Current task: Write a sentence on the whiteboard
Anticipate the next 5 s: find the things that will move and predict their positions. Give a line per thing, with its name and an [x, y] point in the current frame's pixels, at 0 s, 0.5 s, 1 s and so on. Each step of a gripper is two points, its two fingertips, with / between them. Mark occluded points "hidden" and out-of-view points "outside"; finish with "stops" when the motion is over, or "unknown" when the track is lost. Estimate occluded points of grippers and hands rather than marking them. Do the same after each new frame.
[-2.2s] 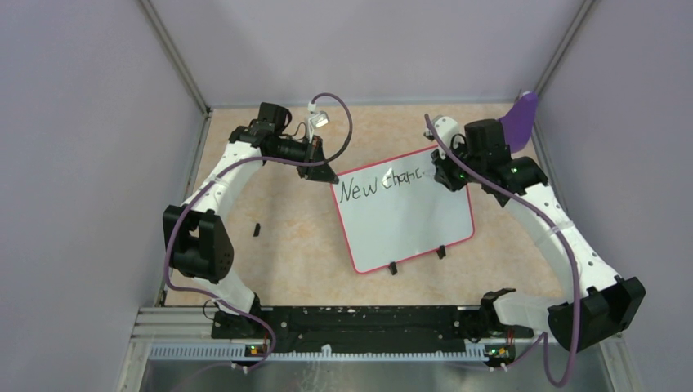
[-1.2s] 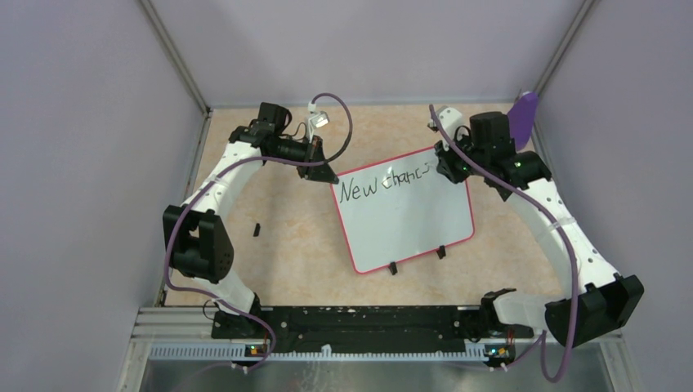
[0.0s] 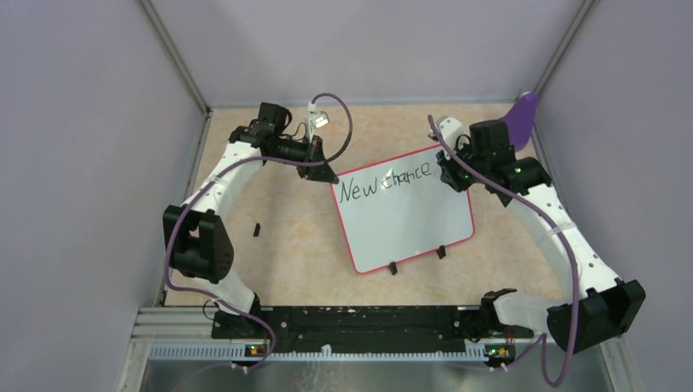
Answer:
white marker pen: [444, 177] [447, 173] [449, 170] [445, 169] [447, 172] [451, 175] [439, 183] [409, 208] [384, 224] stops
robot's right gripper: [444, 176]/[445, 176] [449, 173]/[450, 172] [449, 167]/[450, 166] [444, 167]/[445, 167] [447, 170]/[448, 169] [452, 175]/[453, 174] [442, 180]/[442, 179] [405, 213]/[406, 212] [379, 224]/[380, 223] [377, 224]/[378, 223] [384, 221]/[385, 220]

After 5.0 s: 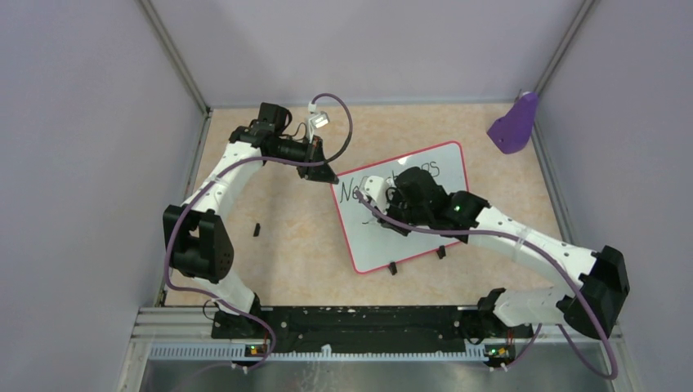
white marker pen: [383, 222] [393, 215] [390, 214] [387, 212] [389, 224] [396, 225] [399, 221] [400, 217] [396, 218] [399, 223] [404, 219]
robot's right gripper: [384, 221]/[384, 220] [393, 217]/[394, 215] [387, 213]/[387, 212] [386, 214]/[386, 213] [389, 226]/[389, 225] [395, 226]/[396, 225] [399, 221]/[400, 220] [399, 214]/[400, 213] [395, 217]/[395, 216] [399, 224]/[400, 223] [405, 220]/[406, 219]

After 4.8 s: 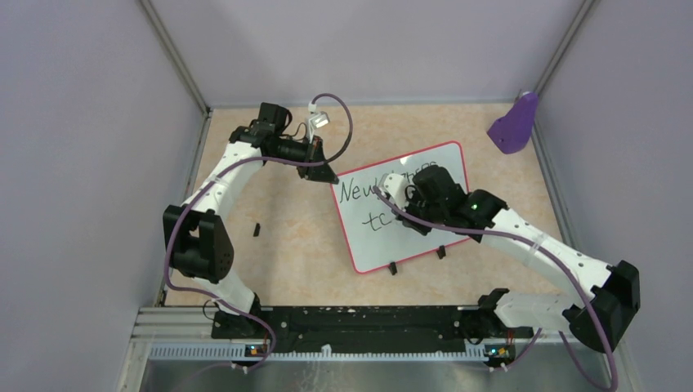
white marker pen: [405, 221] [403, 215] [399, 215] [404, 216] [416, 213] [424, 210] [425, 209] [422, 212] [423, 217] [427, 211] [428, 208]
robot's right gripper: [405, 221]/[406, 220] [402, 214]/[403, 213] [396, 216]/[397, 215] [403, 216]/[403, 215] [417, 213]/[418, 212] [422, 211]/[423, 210] [424, 208]/[425, 207] [419, 211]/[420, 210] [421, 217]/[422, 216] [426, 211]/[426, 210] [426, 206]/[426, 205]

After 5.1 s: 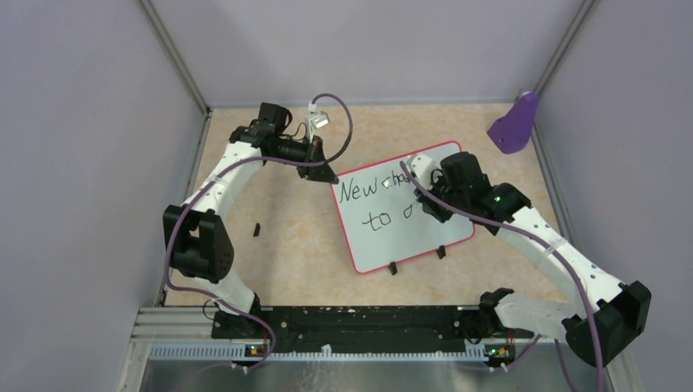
robot's right gripper: [426, 207]/[426, 206] [427, 222]/[427, 221] [419, 223]/[420, 221] [433, 206]/[434, 206] [429, 205]/[430, 205] [429, 205]/[430, 204] [433, 214]/[433, 214] [431, 212]/[432, 211] [435, 205]/[435, 204] stops

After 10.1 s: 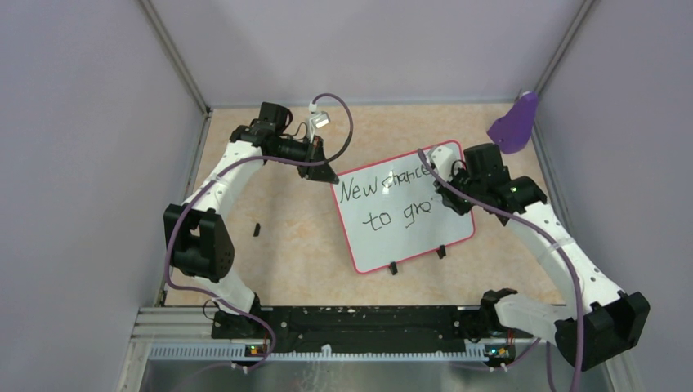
white marker pen: [446, 200] [448, 205] [450, 204] [452, 200] [453, 205] [455, 202] [455, 195] [457, 199] [459, 204] [460, 205] [456, 196]
robot's right gripper: [446, 200]/[446, 199] [447, 208]/[448, 207] [451, 203]/[452, 202] [451, 198]/[452, 197] [453, 204]/[453, 203] [456, 201]/[457, 200] [453, 190]/[454, 189] [458, 209]/[459, 208] [462, 205]/[462, 204] [462, 207]/[463, 206] [447, 189]/[448, 188]

